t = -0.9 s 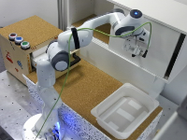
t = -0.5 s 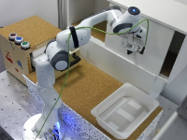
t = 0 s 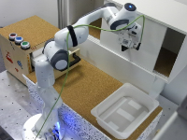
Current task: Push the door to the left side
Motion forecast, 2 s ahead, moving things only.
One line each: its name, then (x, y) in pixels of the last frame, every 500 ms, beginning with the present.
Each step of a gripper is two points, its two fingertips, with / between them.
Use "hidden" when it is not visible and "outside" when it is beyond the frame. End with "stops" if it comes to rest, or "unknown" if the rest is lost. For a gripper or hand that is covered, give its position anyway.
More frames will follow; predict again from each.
white sliding cabinet door: (131, 36) (125, 33) (119, 30) (111, 26) (101, 21)
gripper: (127, 40)/(124, 39) (121, 37)/(118, 36) (116, 35)/(113, 34) (107, 30)/(104, 29) (97, 25)/(94, 24)

